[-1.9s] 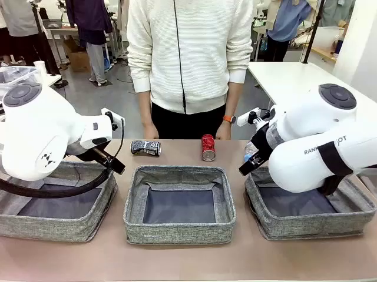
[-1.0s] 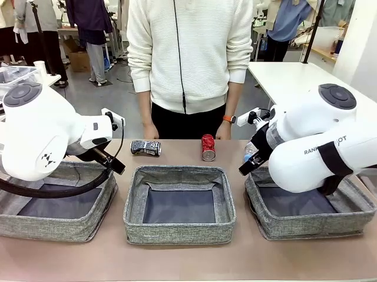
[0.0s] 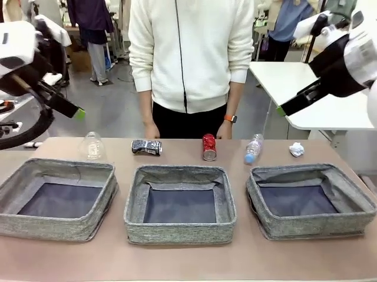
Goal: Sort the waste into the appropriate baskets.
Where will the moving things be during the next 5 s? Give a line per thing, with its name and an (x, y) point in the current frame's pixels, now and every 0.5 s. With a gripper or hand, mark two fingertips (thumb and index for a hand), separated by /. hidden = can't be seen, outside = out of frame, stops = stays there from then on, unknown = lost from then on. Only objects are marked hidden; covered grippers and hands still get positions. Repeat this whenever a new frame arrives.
hand on the left: (158, 142)/(153, 149) (158, 142)/(153, 149) (157, 142)/(152, 149) (158, 137)/(152, 144) (160, 125)/(152, 134) (160, 115)/(150, 127) (159, 116)/(148, 130) stops
robot's left gripper: (77, 115)/(55, 97) (44, 133)/(33, 126) outside outside outside outside outside (28, 139)/(26, 150) (135, 170)/(131, 151) (136, 172)/(131, 155) (146, 169)/(150, 148)
robot's right gripper: (304, 93)/(278, 109) (304, 125)/(283, 127) outside outside outside stops

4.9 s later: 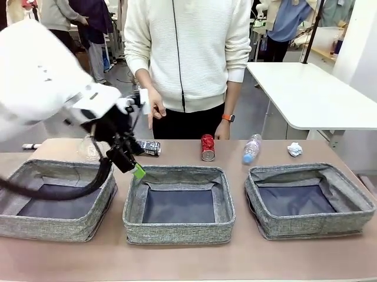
robot's left gripper: (142, 173)/(144, 152) (146, 168)/(151, 147) (146, 168)/(151, 147) (139, 158)/(146, 138) (134, 143)/(136, 126) (136, 153)/(138, 138) (139, 155)/(141, 140) (141, 155)/(143, 140) (143, 151)/(143, 151) (144, 152)/(144, 151) (143, 155)/(143, 151)

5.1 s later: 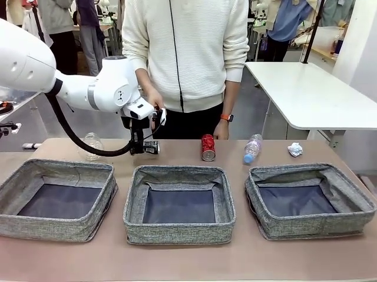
crushed black can: (144, 147) (143, 128) (154, 126) (149, 125) (155, 101) (164, 46) (171, 2) (174, 12) (175, 37) stops
hand on the left: (161, 116)/(153, 130) (158, 130)/(148, 132) (138, 136)/(131, 143) (134, 136)/(128, 143) (138, 140)/(133, 147) (150, 141)/(144, 148) (157, 141)/(151, 148) (150, 141)/(145, 148) (153, 142)/(148, 148) (154, 140)/(149, 146) (165, 134)/(159, 138)
hand on the right: (214, 140)/(219, 147) (212, 140)/(216, 147) (204, 139)/(209, 146) (201, 137)/(207, 145) (205, 139)/(210, 146) (215, 140)/(220, 147) (221, 141)/(226, 148) (213, 141)/(218, 148) stops
robot's left gripper: (142, 154)/(143, 150) (141, 132)/(138, 129) (153, 135)/(152, 134) (149, 133)/(147, 131) (161, 108)/(152, 108) (183, 67)/(171, 68) (181, 8)/(167, 10) (183, 15)/(169, 18) (180, 59)/(167, 61) (183, 47)/(170, 49) (182, 47)/(169, 49)

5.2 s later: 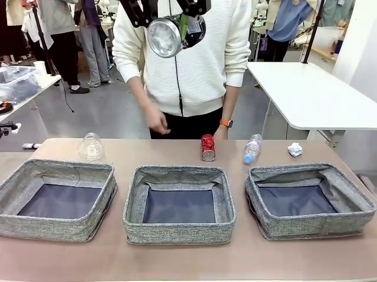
crushed black can: (176, 35) (176, 35) (176, 35) (162, 91) (156, 151) (162, 162) (165, 177) (168, 212) (172, 213) stops
hand on the left: (169, 131)/(163, 135) (178, 129)/(174, 145) (179, 130)/(173, 147) (179, 130)/(173, 146) (179, 129)/(173, 145) (179, 129)/(173, 145) (179, 128)/(174, 145) (174, 129)/(169, 143) (157, 134)/(151, 142) (148, 140)/(143, 147) (141, 140)/(136, 147)
hand on the right: (214, 142)/(219, 149) (213, 142)/(218, 149) (214, 142)/(219, 149) (215, 142)/(219, 149) (215, 142)/(220, 149) (215, 142)/(219, 149) (214, 142)/(219, 149) (214, 142)/(218, 149) (212, 141)/(216, 148) (204, 140)/(209, 147) (201, 139)/(206, 146)
robot's left gripper: (182, 47)/(169, 49) (182, 47)/(169, 49) (182, 47)/(169, 49) (168, 92)/(155, 92) (162, 160)/(153, 160) (170, 165)/(160, 166) (178, 162)/(151, 164) (181, 161)/(149, 164) (187, 147)/(153, 154) (117, 65)/(101, 97) (28, 39)/(32, 83)

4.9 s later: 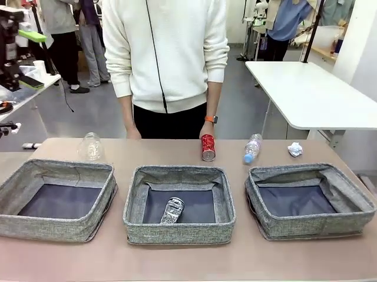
hand on the left: (141, 140)/(135, 147) (141, 140)/(136, 147) (151, 141)/(146, 148) (156, 141)/(150, 148) stops
hand on the right: (200, 139)/(206, 146) (202, 139)/(207, 146) (210, 140)/(215, 147) (213, 141)/(218, 148) (214, 141)/(218, 148) (214, 140)/(219, 147) (220, 128)/(230, 137) (229, 112)/(246, 126) stops
robot's left gripper: (44, 44)/(45, 87) (5, 51)/(18, 95) outside stops
robot's right gripper: outside outside outside outside outside outside outside outside outside (312, 131)/(290, 122) (294, 133)/(270, 128)

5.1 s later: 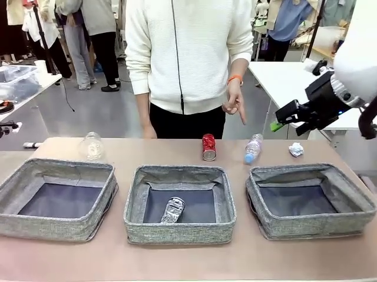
clear plastic bottle with blue cap: (253, 148) (253, 148) (253, 148) (253, 148) (255, 149) (258, 149) (260, 148) (267, 141) (283, 127) (281, 130) (279, 131)
hand on the left: (156, 141)/(151, 148) (155, 141)/(150, 149) (155, 141)/(150, 148) (155, 141)/(150, 148) (155, 141)/(149, 148) (154, 141)/(149, 148) (154, 141)/(149, 148) (154, 141)/(149, 148) (154, 142)/(148, 149) (146, 141)/(141, 148) (143, 140)/(137, 147)
hand on the right: (229, 109)/(245, 125) (227, 110)/(244, 125) (228, 109)/(244, 125) (227, 110)/(243, 126) (227, 110)/(242, 126) (226, 110)/(242, 126) (227, 110)/(242, 126) (224, 116)/(237, 130) (217, 133)/(221, 140) (210, 140)/(215, 147) (207, 139)/(212, 146)
robot's right gripper: (295, 134)/(271, 128) (280, 143)/(255, 136) (274, 144)/(251, 138) (268, 152)/(246, 145) (267, 154)/(247, 148) (263, 155)/(250, 151) (260, 153)/(254, 151) (260, 151)/(255, 150) (280, 134)/(273, 132) (282, 134)/(274, 134) (260, 127)/(252, 127)

